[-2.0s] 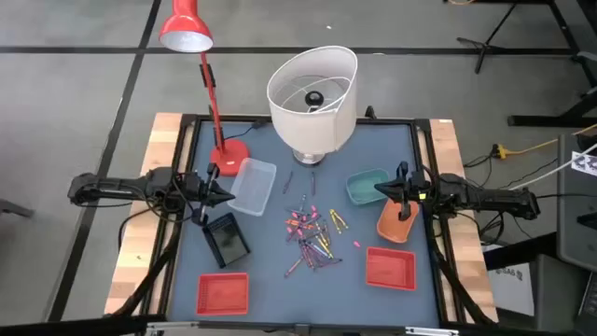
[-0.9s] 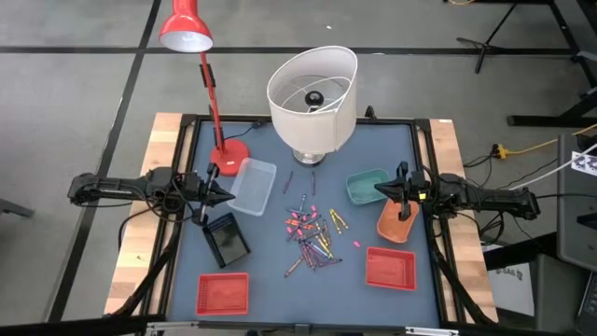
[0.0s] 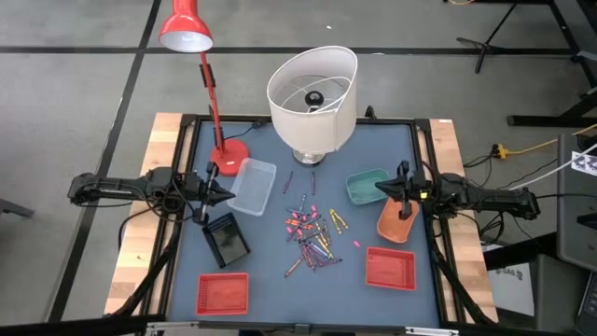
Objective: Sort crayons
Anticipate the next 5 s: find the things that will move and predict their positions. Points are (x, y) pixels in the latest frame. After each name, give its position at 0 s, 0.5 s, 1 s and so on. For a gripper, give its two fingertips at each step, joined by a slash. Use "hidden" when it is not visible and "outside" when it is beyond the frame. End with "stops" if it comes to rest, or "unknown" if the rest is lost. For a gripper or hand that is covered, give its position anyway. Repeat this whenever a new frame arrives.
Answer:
robot's left gripper: (236, 196)/(236, 196) (237, 182)/(237, 182) stops
robot's right gripper: (376, 184)/(376, 184) (386, 179)/(385, 171) (376, 179)/(375, 169) (335, 193)/(336, 183) (318, 199)/(320, 190) (318, 199)/(324, 190) (310, 199)/(318, 192) (310, 188)/(318, 183) (308, 188)/(317, 183) (309, 191)/(317, 186) (312, 190)/(315, 188)

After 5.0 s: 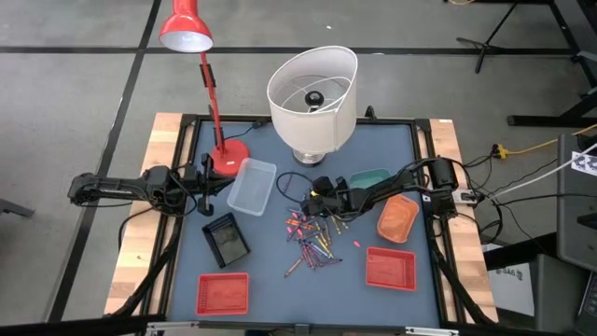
robot's left gripper: (235, 180)/(235, 180) (235, 180)/(235, 180) (235, 180)/(235, 180) (235, 180)/(235, 180) (235, 180)/(235, 180) (235, 180)/(235, 180) (235, 180)/(235, 180) (235, 180)/(235, 180) (235, 179)/(235, 179) (234, 175)/(233, 179) (259, 182)/(259, 188)
robot's right gripper: (312, 190)/(315, 188) (313, 190)/(314, 189) (310, 192)/(311, 192) (326, 198)/(326, 197) (358, 194)/(359, 193) (372, 191)/(373, 190) (371, 189)/(374, 185) (343, 194)/(348, 187) (316, 206)/(321, 200) (314, 209)/(319, 203) (318, 220)/(321, 213)

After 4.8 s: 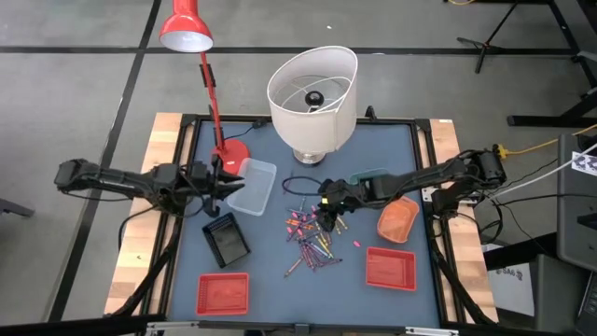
robot's left gripper: (246, 180)/(246, 186) (280, 190)/(281, 196) (307, 191)/(308, 196) (308, 190)/(310, 192) (297, 181)/(300, 183) (296, 181)/(300, 186) (294, 180)/(298, 186) (293, 171)/(295, 177) (292, 171)/(295, 177) (288, 177)/(290, 183) (290, 181)/(292, 187)
robot's right gripper: (315, 214)/(318, 207) (328, 229)/(330, 220) (343, 246)/(343, 236) (356, 248)/(354, 238) stops

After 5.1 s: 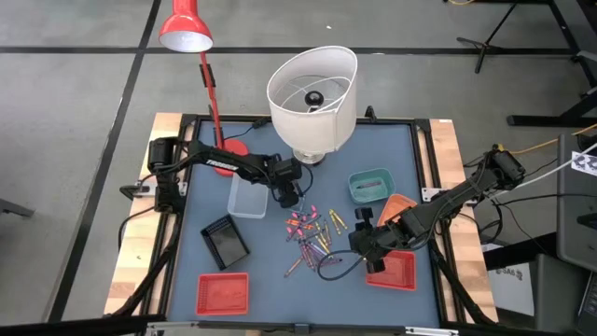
purple crayon: hidden hidden hidden hidden hidden hidden (331, 211) (334, 224) (335, 231) stops
robot's left gripper: (291, 181)/(293, 187) (292, 184)/(294, 190) (291, 189)/(293, 195) (291, 191)/(292, 192) (293, 189)/(294, 189) (311, 202)/(311, 202) (330, 213)/(330, 213) (331, 228)/(331, 228) (333, 235)/(333, 235) stops
robot's right gripper: (352, 248)/(350, 238) (352, 248)/(350, 238) (352, 248)/(350, 238) (352, 248)/(350, 238) (352, 246)/(350, 236) (347, 224)/(347, 213) (341, 224)/(341, 214) (339, 229)/(338, 219) (336, 237)/(334, 227) (336, 238)/(335, 232) (336, 236)/(336, 234)

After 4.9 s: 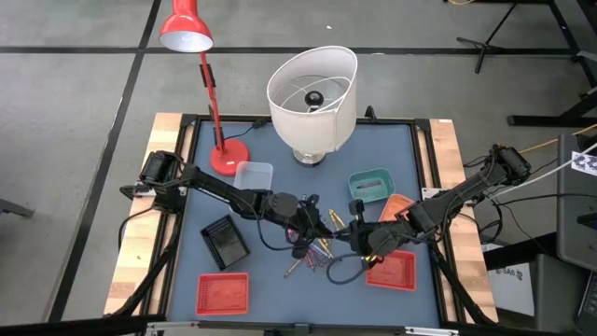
purple crayon: (336, 232) (336, 232) (351, 216) (369, 194) (375, 184) (374, 181) (372, 181) (372, 186) stops
robot's left gripper: (333, 236)/(333, 236) (334, 234)/(333, 238) (335, 221)/(335, 231) (335, 220)/(335, 230) (333, 224)/(332, 233) (330, 228)/(330, 237) (323, 237)/(321, 246) (308, 248)/(305, 257) (300, 256)/(300, 265) (295, 263)/(296, 272) (293, 261)/(295, 270)
robot's right gripper: (336, 236)/(335, 234) (336, 235)/(336, 234) (351, 220)/(351, 219) (379, 189)/(380, 187) (376, 181)/(376, 180) (376, 184)/(376, 183) (375, 184)/(377, 178) (375, 186)/(376, 179) (374, 186)/(377, 179) (372, 190)/(374, 183) (366, 188)/(368, 181)

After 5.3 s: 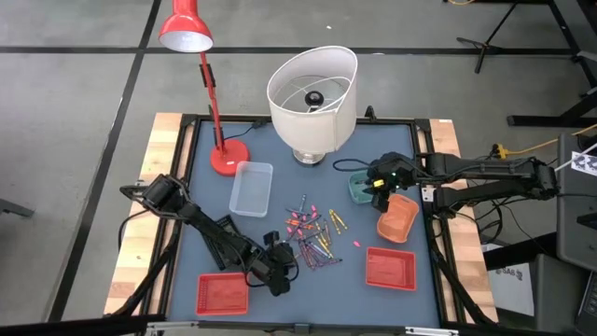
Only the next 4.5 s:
robot's left gripper: (292, 257)/(294, 264) (294, 256)/(295, 257) (295, 259)/(295, 259) (297, 253)/(298, 254) (285, 219)/(285, 219) (266, 191)/(266, 192) (257, 178)/(259, 182) (258, 178)/(262, 183) stops
robot's right gripper: (363, 192)/(365, 185) (358, 204)/(358, 197) (355, 225)/(354, 218) (342, 247)/(342, 239) (340, 251)/(340, 244) (336, 256)/(335, 248) (336, 256)/(335, 248) (337, 265)/(336, 257) stops

